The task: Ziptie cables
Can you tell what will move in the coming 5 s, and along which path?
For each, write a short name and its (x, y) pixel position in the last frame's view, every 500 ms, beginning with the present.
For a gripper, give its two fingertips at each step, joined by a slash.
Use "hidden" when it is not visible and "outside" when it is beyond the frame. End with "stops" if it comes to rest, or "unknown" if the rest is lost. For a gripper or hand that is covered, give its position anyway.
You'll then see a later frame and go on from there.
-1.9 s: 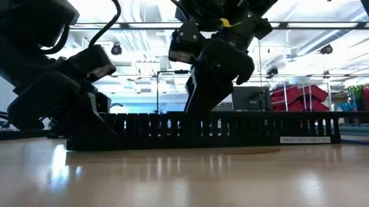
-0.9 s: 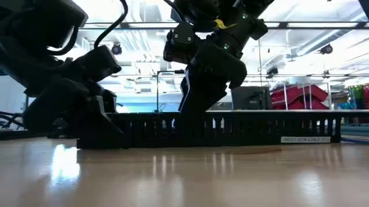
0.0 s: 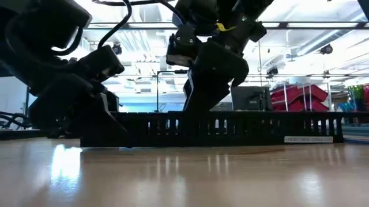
left gripper: (132, 144)/(127, 138) (131, 143)/(127, 138) (132, 143)/(127, 137) (137, 140)/(132, 135) (141, 136)/(136, 132) (136, 140)/(131, 135) (135, 141)/(131, 136) (134, 142)/(130, 137) stops
right gripper: (183, 131)/(187, 130) (181, 132)/(185, 131) (179, 132)/(183, 131) (178, 129)/(182, 129) (177, 126)/(181, 126) (174, 127)/(178, 126) (173, 127)/(177, 127) (171, 128)/(175, 127) (168, 129)/(172, 128) (161, 128)/(165, 127) (157, 128)/(161, 127)

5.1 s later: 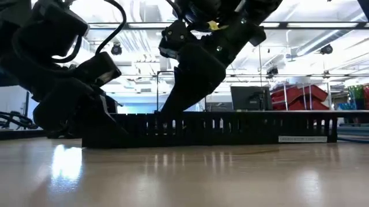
black slotted cable tray: (212, 129) (212, 126) (213, 128) (227, 108) (236, 118) (244, 126) (248, 128) stops
bundle of blue and black cables: (267, 136) (266, 135) (268, 136) (277, 118) hidden hidden hidden hidden hidden hidden hidden
left gripper: (132, 143)/(127, 137) (132, 140)/(127, 135) (133, 141)/(128, 136) (142, 120)/(138, 116) (139, 125)/(135, 120) (132, 140)/(132, 133) (130, 144)/(133, 137) (130, 144)/(133, 137) (116, 127)/(118, 124) (124, 28)/(121, 7) (98, 31)/(95, 19)
right gripper: (156, 128)/(160, 127) (156, 125)/(160, 125) (144, 126)/(148, 126) (127, 108)/(130, 107) (130, 115)/(134, 114) (128, 124)/(132, 124) (123, 126)/(127, 125) (122, 125)/(126, 125) (158, 53)/(157, 37) (231, 35)/(235, 21) (270, 32)/(276, 20)

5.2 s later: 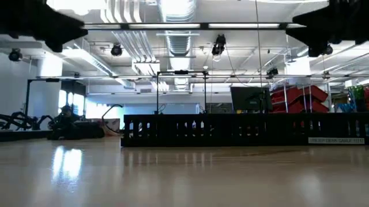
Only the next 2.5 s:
left gripper: (88, 33)/(85, 24) (88, 33)/(88, 30) (92, 46)/(91, 43) (94, 54)/(93, 51) (95, 62)/(94, 58) (95, 67)/(95, 64)
right gripper: (285, 31)/(292, 20) (291, 42)/(291, 39) (288, 63)/(288, 61) stops

